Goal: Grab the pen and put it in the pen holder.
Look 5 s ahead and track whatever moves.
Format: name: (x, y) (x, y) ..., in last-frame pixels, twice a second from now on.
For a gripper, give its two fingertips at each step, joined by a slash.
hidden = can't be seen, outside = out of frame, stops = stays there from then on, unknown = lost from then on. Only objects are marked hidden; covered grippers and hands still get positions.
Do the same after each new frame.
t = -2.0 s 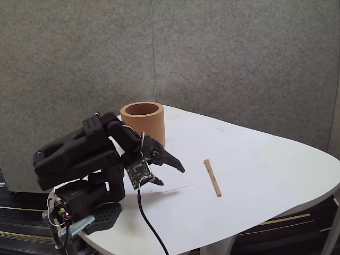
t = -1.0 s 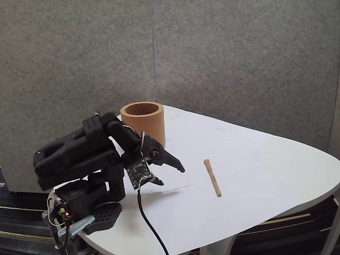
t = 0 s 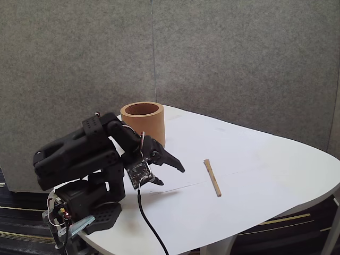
black robot gripper: (163, 184)/(184, 171) (172, 131)/(189, 113) (182, 78)/(195, 54) (198, 113)/(218, 97) (206, 147)/(230, 139) (198, 163)/(222, 158) (201, 170)/(224, 167) (201, 179)/(224, 176) (199, 182)/(222, 180) (200, 183)/(222, 181) (202, 183)/(221, 181)

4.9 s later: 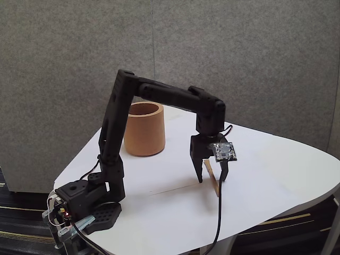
tan pen: (212, 178) (209, 178) (207, 178) (193, 176) (215, 128) (205, 94) (173, 70) (163, 66) (158, 67) (153, 68) (150, 73)
black robot gripper: (201, 182)/(223, 181) (207, 184)/(212, 182) (206, 184)/(211, 182) (193, 181)/(199, 181) (214, 132)/(220, 131) (207, 98)/(209, 95) (179, 73)/(179, 68) (170, 68)/(168, 63) (165, 68)/(163, 63) (160, 67)/(158, 63) (158, 71)/(156, 67)

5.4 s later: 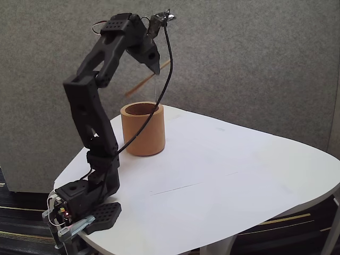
tan pen: (148, 78) (145, 78) (142, 78) (139, 79) (137, 84) (134, 102) (134, 115) (133, 122) stops
black robot gripper: (158, 75)/(155, 71) (153, 74)/(149, 70) (148, 72)/(143, 70) (142, 71)/(138, 70) (140, 77)/(136, 76) (138, 96)/(133, 94) (137, 106)/(129, 104) (137, 103)/(122, 101) (137, 81)/(120, 80) (133, 36)/(115, 36) (132, 25)/(112, 24)

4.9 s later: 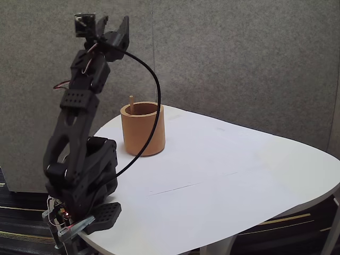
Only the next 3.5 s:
black robot gripper: (127, 16)/(107, 16) (150, 60)/(134, 55) (174, 103)/(161, 94) (190, 142)/(181, 128) (178, 159)/(171, 146) (166, 177)/(161, 163) (159, 188)/(155, 173) (159, 188)/(155, 173)

